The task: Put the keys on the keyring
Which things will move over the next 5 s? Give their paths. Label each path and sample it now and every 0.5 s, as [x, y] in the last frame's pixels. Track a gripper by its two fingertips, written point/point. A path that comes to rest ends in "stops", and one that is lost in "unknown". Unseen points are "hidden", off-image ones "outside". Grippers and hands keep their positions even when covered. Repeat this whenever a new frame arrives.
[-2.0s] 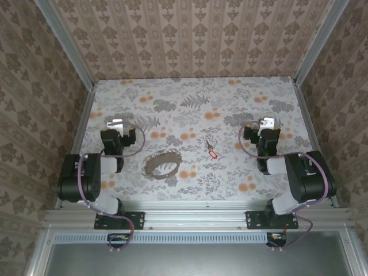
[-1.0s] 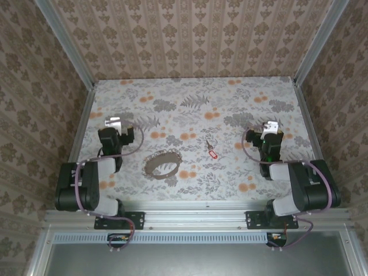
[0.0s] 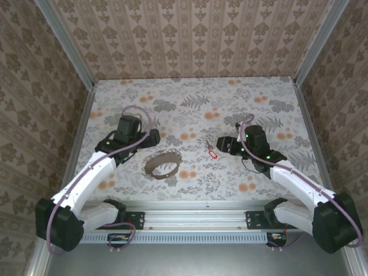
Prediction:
metal key holder with rings: [162, 164] [162, 164] [162, 164] [162, 164] [162, 164] [162, 164] [162, 164] [162, 166] [169, 161] [182, 144] [184, 138]
robot's left gripper: [136, 139]/[155, 136] [144, 153]/[162, 151] [160, 155]/[173, 158] [170, 163]/[177, 166] [176, 163]/[182, 165] [178, 163]/[182, 165] [177, 162]/[181, 164] [178, 165]/[179, 165] [177, 150]/[178, 150] [174, 129]/[175, 130] [182, 126]/[182, 127]
robot's right gripper: [217, 142]/[227, 144] [197, 159]/[203, 159] [198, 156]/[205, 156] [205, 152]/[211, 153] [205, 152]/[211, 153] [205, 152]/[212, 153] [205, 152]/[212, 153] [205, 152]/[212, 153] [205, 150]/[211, 150] [205, 127]/[210, 128] [203, 119]/[207, 119]

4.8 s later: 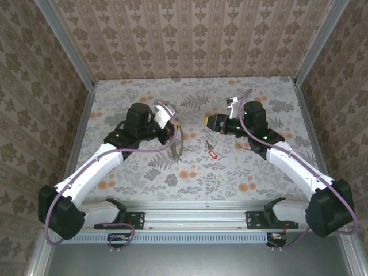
metal key holder with rings: [177, 140] [194, 133] [196, 137] [197, 139] [198, 138] [198, 138] [197, 133] [198, 128] stops
robot's left gripper: [178, 126]/[179, 126] [187, 122]/[187, 123] [193, 123]/[193, 124] [195, 125]/[196, 125] [196, 126]/[196, 126] [191, 119]/[193, 122] [176, 106]/[181, 110] [193, 111]/[196, 115] [194, 107]/[197, 111] [197, 108]/[199, 111] [198, 110]/[198, 110]
robot's right gripper: [205, 121]/[209, 121] [200, 118]/[203, 118] [197, 122]/[199, 120] [197, 122]/[199, 121] [196, 123]/[197, 122] [198, 121]/[199, 121] [203, 115]/[203, 114] [203, 110]/[203, 109] stops

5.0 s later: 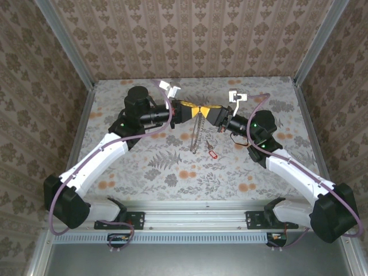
metal key holder with rings: [197, 130] [201, 133] [198, 137] [197, 140] [195, 140] [196, 136] [196, 133] [200, 132] stops
robot's left gripper: [198, 110]/[198, 110] [196, 118]/[196, 119] [195, 122]/[195, 123] [196, 124]/[196, 124] [195, 124]/[196, 124] [186, 114]/[188, 117] [193, 117]/[194, 119] [196, 116]/[197, 119] [198, 117]/[199, 119] stops
robot's right gripper: [201, 109]/[201, 109] [215, 108]/[217, 107] [208, 119]/[209, 117] [200, 124]/[201, 121] [198, 124]/[198, 124] [199, 120]/[199, 120] [201, 114]/[201, 114] stops

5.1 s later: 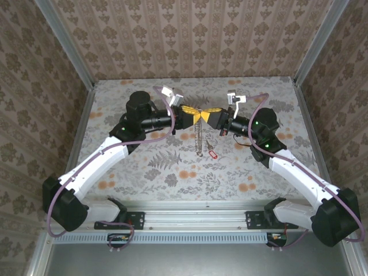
metal key holder with rings: [198, 132] [198, 130] [195, 131] [196, 135] [193, 137] [190, 138] [185, 133] [185, 133] [185, 132] [185, 132] [183, 134]
robot's left gripper: [199, 114]/[199, 116] [199, 114]/[199, 114] [193, 115]/[193, 115] [195, 120]/[195, 120] [194, 123]/[194, 123] [193, 125]/[193, 125] [183, 119]/[184, 119] [180, 120]/[180, 120] stops
robot's right gripper: [201, 114]/[202, 114] [202, 113]/[202, 113] [218, 110]/[220, 107] [207, 120]/[208, 117] [200, 124]/[202, 121] [212, 118]/[214, 117] [219, 140]/[223, 141] [215, 152]/[219, 153] [211, 150]/[214, 151] stops

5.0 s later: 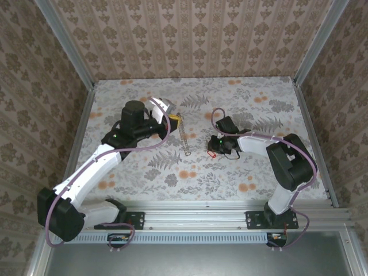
metal key holder with rings: [183, 134] [185, 134] [185, 131] [184, 131] [184, 132] [185, 135] [191, 139] [198, 141] stops
key with red tag: [210, 150] [210, 149] [210, 149] [210, 149] [209, 147] [207, 130] [208, 128] [205, 129] [203, 130] [203, 131] [204, 128]
robot's left gripper: [179, 120]/[180, 121] [180, 120]/[180, 121] [180, 120]/[180, 120] [180, 119]/[180, 119] [179, 119]/[180, 120] [183, 123]/[183, 124] [189, 126]/[190, 127] [194, 127]/[194, 127] [197, 128]/[197, 128] stops
robot's right gripper: [209, 149]/[212, 150] [209, 149]/[211, 150] [207, 147]/[210, 148] [207, 149]/[209, 150] [209, 148]/[209, 148] [212, 123]/[212, 123] [210, 125]/[210, 124] [207, 126]/[208, 126] [204, 126]/[204, 126] [202, 126]/[202, 126] [205, 125]/[205, 124]

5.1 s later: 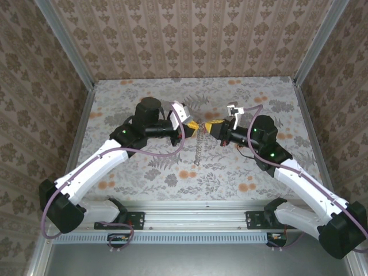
metal key holder with rings: [200, 143] [202, 139] [202, 138] [201, 136] [202, 137] [202, 138] [205, 136] [206, 136] [203, 138] [201, 141] [200, 142]
key with red tag: [205, 128] [205, 129] [206, 129] [206, 129] [207, 129] [207, 130] [208, 130] [207, 129] [207, 130] [207, 132] [208, 135]
robot's left gripper: [198, 128]/[198, 129] [199, 126]/[199, 126] [199, 124]/[199, 125] [199, 122]/[199, 122] [201, 123]/[201, 123] [203, 123]/[203, 123] [203, 122]/[203, 122] [204, 122]/[204, 122] [204, 120]/[204, 121] [186, 105]/[190, 111] [190, 112]/[193, 118]
robot's right gripper: [206, 124]/[206, 124] [207, 125]/[207, 125] [208, 128]/[210, 126] [214, 121]/[217, 119] [207, 117]/[210, 115] [206, 120]/[207, 119] [206, 122]/[207, 121] [206, 122]/[207, 121] [206, 122]/[207, 122] [209, 124]/[209, 124] [207, 128]/[207, 127]

